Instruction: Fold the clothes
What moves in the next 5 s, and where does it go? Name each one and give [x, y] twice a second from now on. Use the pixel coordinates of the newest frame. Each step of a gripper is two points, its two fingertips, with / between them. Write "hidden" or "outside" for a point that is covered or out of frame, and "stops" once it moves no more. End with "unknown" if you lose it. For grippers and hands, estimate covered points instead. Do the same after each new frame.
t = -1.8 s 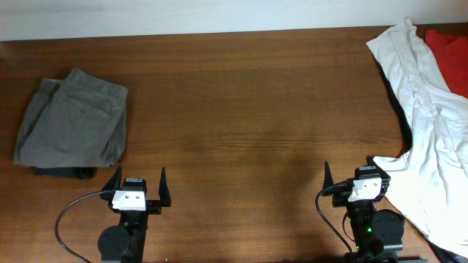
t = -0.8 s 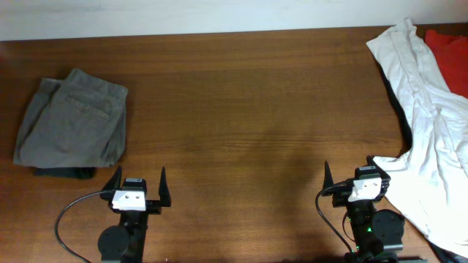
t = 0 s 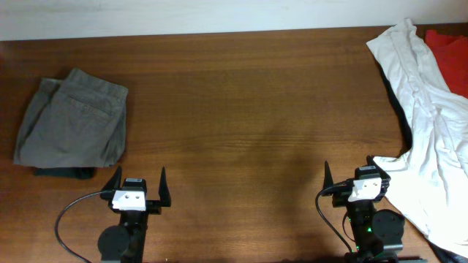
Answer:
white t-shirt: [434, 135] [434, 135] [434, 135] [434, 135] [434, 135] [434, 135] [433, 135] [433, 135] [423, 126] [392, 121] [352, 123]
robot's left gripper: [121, 168]/[162, 169] [121, 168]/[162, 169] [125, 167]/[165, 170] [117, 159]/[160, 161] [125, 143]/[164, 143] [132, 144]/[170, 144] [132, 143]/[170, 143] [132, 142]/[170, 142] [131, 136]/[170, 136] stops
robot's right gripper: [327, 162]/[366, 157] [327, 162]/[366, 157] [327, 162]/[365, 158] [339, 165]/[382, 163] [337, 157]/[379, 157] [365, 160]/[402, 176] [361, 172]/[389, 186] [376, 178]/[377, 178] [383, 149]/[384, 149] [284, 140]/[285, 140] [237, 121]/[271, 112]

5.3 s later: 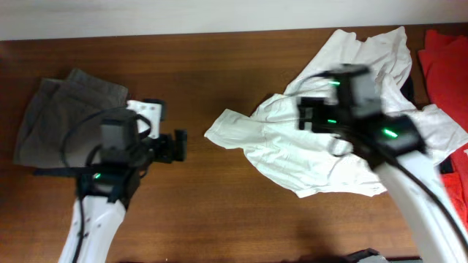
white t-shirt: [348, 123] [348, 123] [348, 123] [348, 123] [348, 123] [326, 120] [272, 113] [272, 113] [266, 119] [260, 126] [247, 125]
black garment: [424, 157] [424, 157] [424, 157] [424, 157] [424, 157] [421, 155] [413, 149] [413, 149] [413, 149] [413, 149] [411, 145]
robot's left gripper: [153, 129]/[189, 133] [217, 145]/[247, 150] [251, 161]/[277, 165] [257, 162]/[269, 163] [262, 162]/[262, 162] [193, 126]/[193, 126] [152, 135]/[181, 124] [214, 177]/[244, 166] [244, 172]/[251, 168] [206, 191]/[206, 191] [147, 182]/[153, 178]
robot's right gripper: [304, 108]/[344, 109] [352, 125]/[396, 136] [352, 130]/[395, 140] [352, 132]/[395, 143] [352, 133]/[395, 144] [354, 134]/[397, 145] [354, 135]/[397, 145] [354, 135]/[398, 146] [354, 136]/[398, 147] [356, 136]/[400, 146] [344, 132]/[385, 141]

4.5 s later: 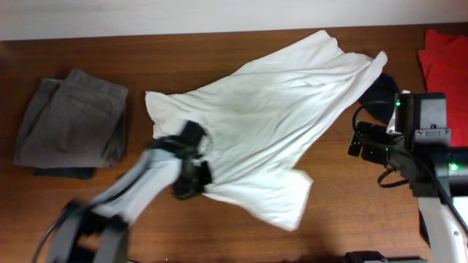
white t-shirt: [260, 126] [247, 125] [235, 125] [235, 125] [235, 125] [235, 125] [233, 129] [229, 134] [228, 135] [228, 135] [233, 131]
robot's left gripper: [206, 191]/[206, 191] [147, 182]/[153, 178] [144, 194]/[173, 177] [167, 204]/[188, 191] [171, 202]/[189, 188] [183, 196]/[192, 187] [179, 208]/[179, 208] [150, 198]/[150, 198] [147, 197]/[147, 197] stops
robot's right gripper: [356, 136]/[400, 146] [344, 132]/[385, 141] [337, 127]/[373, 136] [335, 128]/[371, 137] [335, 131]/[371, 140] [335, 132]/[371, 141] [335, 132]/[371, 141] [337, 129]/[373, 139] [338, 139]/[371, 149] [335, 139]/[365, 148] [348, 149]/[348, 149]

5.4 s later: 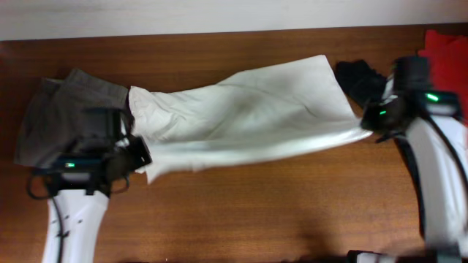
white t-shirt: [247, 117] [265, 121] [262, 134] [245, 116] [249, 93] [252, 87] [250, 108] [248, 125] stops
robot's left gripper: [135, 152]/[135, 152] [66, 93]/[66, 93] [69, 78]/[69, 78] outside [90, 16]/[90, 16] [155, 132]/[155, 132] [154, 181]/[154, 181] [138, 186]/[138, 186] [128, 173]/[128, 173] [139, 139]/[139, 139] [145, 129]/[145, 129]
robot's right gripper: [377, 120]/[377, 120] [447, 102]/[447, 102] [446, 80]/[446, 81] [402, 31]/[404, 31] [421, 59]/[423, 59] [371, 141]/[371, 141] [361, 179]/[361, 179] [371, 184]/[372, 184] [380, 179]/[380, 179] [365, 149]/[365, 149] [360, 134]/[361, 134]

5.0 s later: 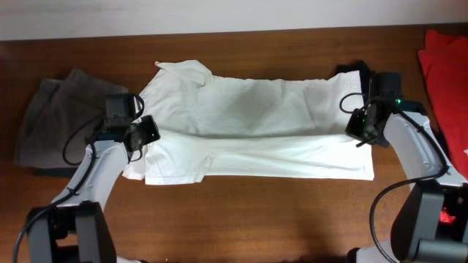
robot's left gripper: [145, 129]/[145, 129] [139, 124]/[149, 121] [142, 152]/[160, 145] [147, 161]/[165, 154] [145, 160]/[174, 148] [170, 141]/[201, 141] [192, 159]/[212, 162] [195, 149]/[195, 149] [194, 149]/[204, 151] [201, 153]/[210, 155] [206, 155]/[206, 155]
robot's right gripper: [360, 134]/[361, 134] [355, 126]/[367, 131] [351, 140]/[369, 147] [343, 167]/[361, 173] stops

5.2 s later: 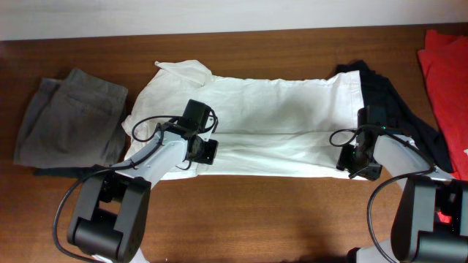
white t-shirt: [245, 126] [245, 125] [245, 125] [245, 125] [248, 129] [250, 133] [250, 133] [250, 134] [249, 137] [249, 140] [247, 143]
robot's left gripper: [205, 152]/[205, 152] [198, 122]/[199, 123] [186, 132]/[201, 135] [173, 147]/[188, 150] [161, 152]/[176, 152] [161, 177]/[177, 174] [164, 184]/[178, 182] [136, 164]/[163, 157] [128, 172]/[152, 162] [136, 192]/[136, 192] [125, 200]/[132, 197]
robot's right gripper: [342, 167]/[361, 173] [342, 167]/[361, 173] [342, 167]/[361, 173] [343, 167]/[359, 172] [346, 172]/[361, 178] [355, 194]/[370, 200] [365, 196]/[380, 205] stops

